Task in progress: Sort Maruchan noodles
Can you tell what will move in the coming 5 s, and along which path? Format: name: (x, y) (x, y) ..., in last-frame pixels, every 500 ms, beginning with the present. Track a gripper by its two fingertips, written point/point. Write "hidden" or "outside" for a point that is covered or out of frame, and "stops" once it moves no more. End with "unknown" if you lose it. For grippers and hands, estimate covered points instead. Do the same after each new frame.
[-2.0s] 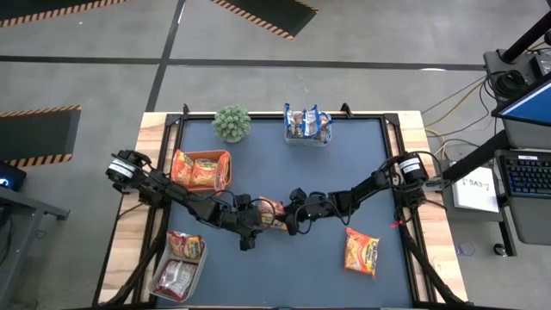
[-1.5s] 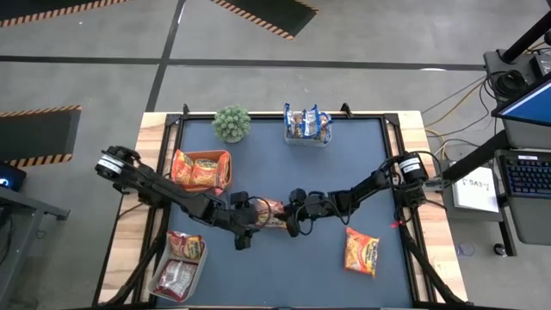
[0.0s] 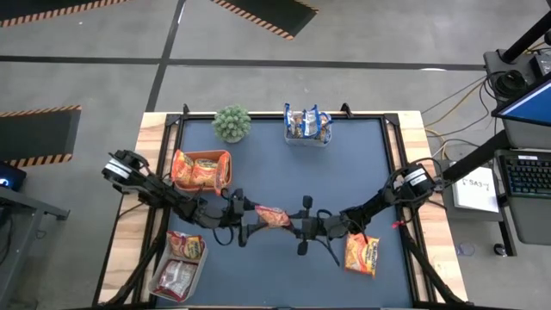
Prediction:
red Maruchan noodle packet: (273, 216) (272, 217) (271, 217) (272, 216) (277, 216) (279, 219) (275, 230) (241, 251) (198, 261) (166, 256) (168, 251)
robot's left gripper: (265, 208)/(267, 223) (266, 211)/(267, 219) (266, 213)/(266, 217) (265, 213)/(266, 217) (269, 217)/(270, 220) (271, 220)/(271, 220) (266, 229)/(266, 229) (230, 246)/(230, 246) (189, 257)/(189, 257) (176, 259)/(176, 259) (173, 251)/(173, 251)
robot's right gripper: (279, 223)/(280, 218) (279, 223)/(279, 218) (279, 224)/(280, 218) (278, 227)/(280, 215) (283, 224)/(285, 210) (285, 223)/(288, 209) (297, 213)/(299, 198) (298, 208)/(301, 193) stops

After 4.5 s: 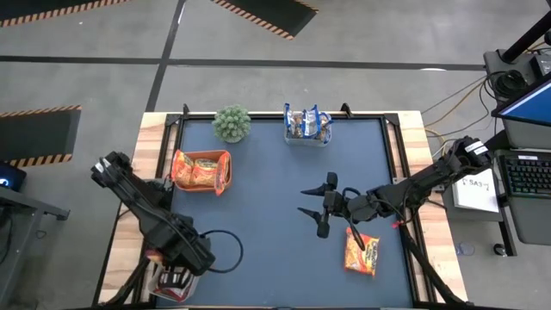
red Maruchan noodle packet: (166, 256) (168, 251) (176, 253) (181, 257) stops
orange Maruchan noodle packet: (362, 252) (362, 252) (362, 252) (362, 252) (362, 252) (362, 252) (362, 252) (355, 248) (339, 238) (325, 229) (316, 225)
robot's left gripper: (176, 259)/(176, 259) (173, 251)/(173, 251) (185, 256)/(185, 256) (191, 254)/(190, 257) (193, 242)/(189, 254) (232, 234)/(228, 240) (239, 225)/(239, 225) (245, 222)/(245, 222) (247, 216)/(247, 216) (249, 217)/(249, 217) (259, 222)/(259, 222)
robot's right gripper: (298, 208)/(301, 194) (298, 208)/(301, 194) (298, 208)/(301, 194) (298, 208)/(301, 194) (298, 208)/(301, 194) (301, 214)/(304, 202) (308, 233)/(309, 231) (347, 238)/(348, 237) (381, 264)/(382, 263) (326, 240)/(327, 239) (314, 219)/(314, 218)

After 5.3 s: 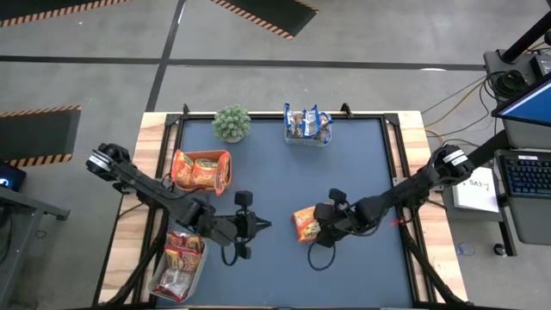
orange Maruchan noodle packet: (311, 222) (313, 220) (315, 219) (315, 218) (314, 218) (313, 218) (313, 218) (313, 217) (312, 216) (312, 214) (312, 210)
robot's left gripper: (270, 222)/(270, 222) (282, 231)/(282, 235) (291, 224)/(290, 235) (295, 218)/(291, 230) (298, 215)/(296, 227) (298, 216)/(296, 228) (302, 212)/(299, 226) (306, 215)/(304, 227) (305, 218)/(304, 223) stops
robot's right gripper: (315, 217)/(315, 216) (320, 211)/(320, 210) (322, 210)/(323, 209) (321, 210)/(321, 209) (322, 209)/(322, 208) (322, 209)/(322, 208) (321, 210)/(322, 209) (321, 210)/(321, 208) (318, 210)/(318, 209) (318, 200)/(319, 199) (322, 190)/(323, 189)

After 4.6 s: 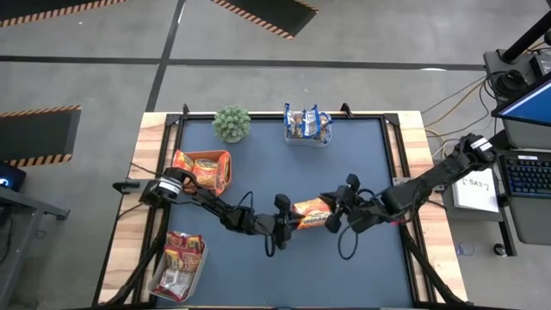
orange Maruchan noodle packet: (312, 213) (312, 209) (309, 196) (271, 169) (237, 151) (222, 151) (219, 180) (210, 178) (199, 167) (193, 162) (194, 166)
robot's left gripper: (304, 216)/(303, 221) (304, 213)/(304, 218) (299, 202)/(300, 207) (263, 178)/(266, 183) (227, 158)/(231, 161) (213, 159)/(218, 163) (212, 193)/(212, 199) (187, 180)/(189, 186) (191, 167)/(193, 173) (194, 166)/(197, 171) (200, 170)/(204, 176)
robot's right gripper: (319, 198)/(320, 196) (323, 189)/(324, 188) (324, 187)/(325, 185) (329, 177)/(329, 175) (326, 179)/(327, 178) stops

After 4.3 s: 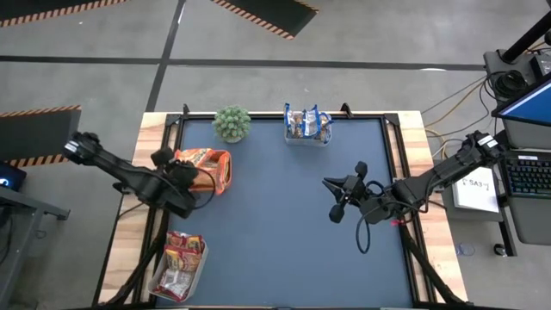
orange Maruchan noodle packet: (193, 161) (194, 164) (195, 168) (196, 171) stops
robot's left gripper: (189, 164)/(192, 169) (198, 170)/(201, 174) (203, 171)/(208, 177) (203, 175)/(208, 185) (200, 185)/(201, 195) (203, 198)/(203, 199) (202, 188)/(202, 188) (204, 186)/(204, 186) (208, 180)/(208, 180) (209, 182)/(209, 182) (212, 183)/(212, 183)

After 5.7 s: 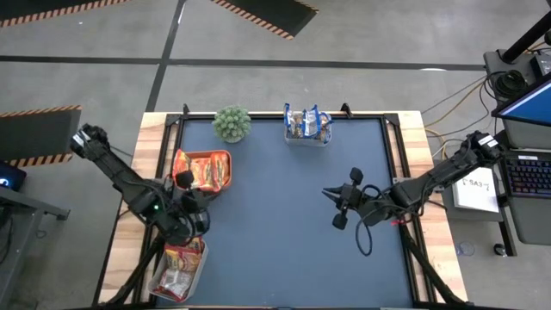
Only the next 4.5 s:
robot's left gripper: (219, 192)/(219, 192) (215, 182)/(215, 182) (204, 164)/(204, 164) (195, 148)/(195, 148) (190, 142)/(190, 142) (187, 142)/(187, 142) (184, 140)/(184, 140) (206, 160)/(206, 160) (222, 175)/(222, 175) (221, 202)/(221, 202)
robot's right gripper: (323, 192)/(323, 190) (327, 194)/(327, 192) (341, 186)/(342, 184) (347, 174)/(347, 173) (353, 168)/(354, 167) (353, 174)/(353, 173) (353, 177)/(353, 176) (352, 181)/(352, 180) stops

